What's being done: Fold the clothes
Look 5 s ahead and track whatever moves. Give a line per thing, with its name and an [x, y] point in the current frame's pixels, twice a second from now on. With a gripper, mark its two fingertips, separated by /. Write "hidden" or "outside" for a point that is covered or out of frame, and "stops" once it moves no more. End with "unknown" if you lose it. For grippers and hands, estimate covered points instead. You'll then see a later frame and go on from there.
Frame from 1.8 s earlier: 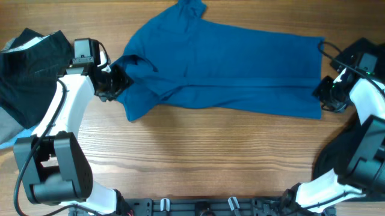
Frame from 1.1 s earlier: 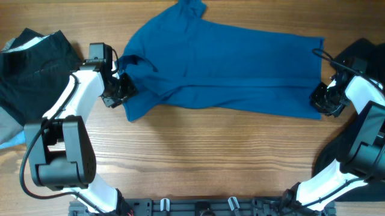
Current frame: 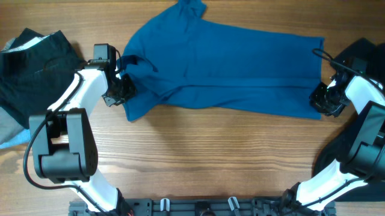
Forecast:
blue shirt: [212, 70] [212, 70] [212, 70] [212, 68] [212, 68] [214, 70] [214, 70] [214, 70] [212, 72] [201, 81] [197, 84]
robot's left gripper: [127, 99]/[133, 95] [128, 98]/[132, 95] [132, 99]/[133, 98] [127, 78]/[127, 78] [105, 76]/[121, 65] [102, 84]/[119, 73] [107, 86]/[118, 80] [113, 87]/[121, 82] [115, 101]/[122, 96] [106, 135]/[111, 130] [102, 141]/[107, 135]
robot's right gripper: [312, 105]/[318, 109] [312, 105]/[318, 109] [312, 105]/[318, 109] [312, 105]/[318, 109] [312, 105]/[318, 109] [314, 109]/[319, 113] [314, 109]/[323, 116] [325, 93]/[337, 104] [322, 80]/[336, 91] [321, 81]/[336, 91] [315, 83]/[333, 95]

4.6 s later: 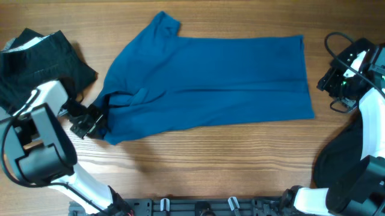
blue shirt: [198, 83] [196, 84] [195, 85] [195, 85] [195, 85] [195, 85] [195, 85] [191, 92] [187, 99] stops
robot's left gripper: [105, 139]/[109, 133] [100, 143]/[106, 134] [94, 120]/[108, 106] [111, 110]/[129, 97] [110, 111]/[129, 97] [110, 110]/[129, 96] [108, 91]/[127, 80] [124, 102]/[144, 92] [117, 125]/[134, 116] [115, 128]/[131, 119] [115, 128]/[131, 118]
robot's right gripper: [319, 82]/[336, 93] [314, 83]/[331, 94] [295, 86]/[312, 95] [289, 88]/[305, 97] [288, 79]/[299, 85] [288, 62]/[298, 70] [289, 87]/[303, 96] [290, 99]/[309, 108] [295, 113]/[315, 123] [294, 111]/[313, 120] [292, 76]/[311, 82]

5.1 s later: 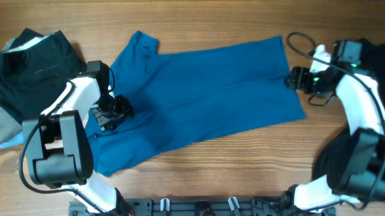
robot's left gripper: [115, 128]/[131, 118] [115, 128]/[131, 118] [115, 128]/[131, 118] [115, 128]/[132, 118] [115, 128]/[132, 118] [109, 128]/[130, 117] [106, 48]/[135, 40] [114, 42]/[138, 36] [119, 51]/[139, 47] [114, 54]/[134, 49] [108, 64]/[122, 58]
robot's right gripper: [285, 82]/[303, 87] [278, 92]/[297, 98] [282, 100]/[301, 107] [297, 119]/[319, 128] [312, 129]/[335, 139] [314, 123]/[336, 135] [306, 69]/[334, 80] [296, 70]/[322, 79] [294, 73]/[319, 82] stops

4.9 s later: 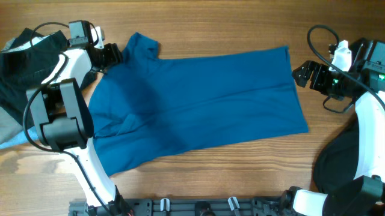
blue shirt: [189, 105] [189, 105] [189, 105] [189, 105] [189, 106] [189, 106] [189, 106] [189, 106] [189, 107] [186, 122] [185, 128]
robot's left gripper: [107, 63]/[123, 57] [113, 64]/[123, 61] [120, 63]/[120, 63] [125, 68]/[125, 68] [130, 77]/[130, 77] [130, 78]/[130, 78] [130, 78]/[130, 78] [130, 79]/[130, 79] [122, 66]/[122, 66] [107, 95]/[107, 95] [100, 115]/[100, 115]
robot's right gripper: [293, 73]/[318, 82] [293, 73]/[318, 82] [293, 73]/[318, 82] [299, 59]/[325, 69] [276, 40]/[300, 42] [274, 44]/[296, 49] [266, 50]/[286, 50] [275, 51]/[278, 51] [282, 62]/[282, 62] [299, 76]/[299, 76] [301, 94]/[302, 94]

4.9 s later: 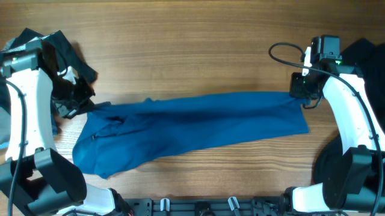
blue shirt: [185, 127] [185, 130] [185, 130] [185, 130] [185, 130] [186, 131] [187, 132] [193, 131] [200, 128] [204, 127] [204, 127]
robot's left gripper: [96, 109]/[96, 109] [104, 136]/[109, 132] [104, 132]/[110, 128] [121, 116]/[132, 110] [130, 112]/[142, 107] [135, 111]/[148, 105] [135, 110]/[149, 105] [135, 110]/[149, 105] [135, 110]/[149, 105] [135, 109]/[150, 103] [139, 103]/[154, 97]
robot's right gripper: [301, 92]/[302, 92] [301, 104]/[311, 105] [289, 93]/[306, 96] [278, 108]/[289, 110] [286, 119]/[290, 120] [290, 136]/[291, 136] [286, 116]/[302, 121] [287, 100]/[307, 107] [307, 99]/[309, 100] [305, 84]/[325, 97] [298, 89]/[318, 100]

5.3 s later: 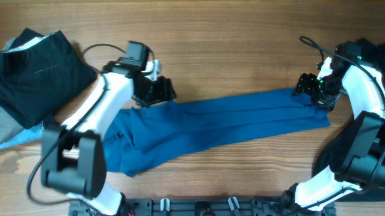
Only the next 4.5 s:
robot's left gripper: [159, 100]/[176, 96] [182, 109]/[184, 109] [158, 86]/[158, 86] [183, 121]/[183, 121] [179, 143]/[179, 143] [179, 147]/[179, 147] [178, 146]/[178, 146] [178, 146]/[178, 146] [177, 146]/[177, 147] [174, 146]/[180, 147]
robot's right gripper: [293, 94]/[312, 104] [292, 95]/[312, 106] [293, 96]/[313, 106] [299, 101]/[321, 111] [302, 102]/[325, 113] [301, 105]/[324, 116] [313, 111]/[313, 111] [331, 110]/[333, 110] [331, 114]/[339, 118] [317, 103]/[325, 108]

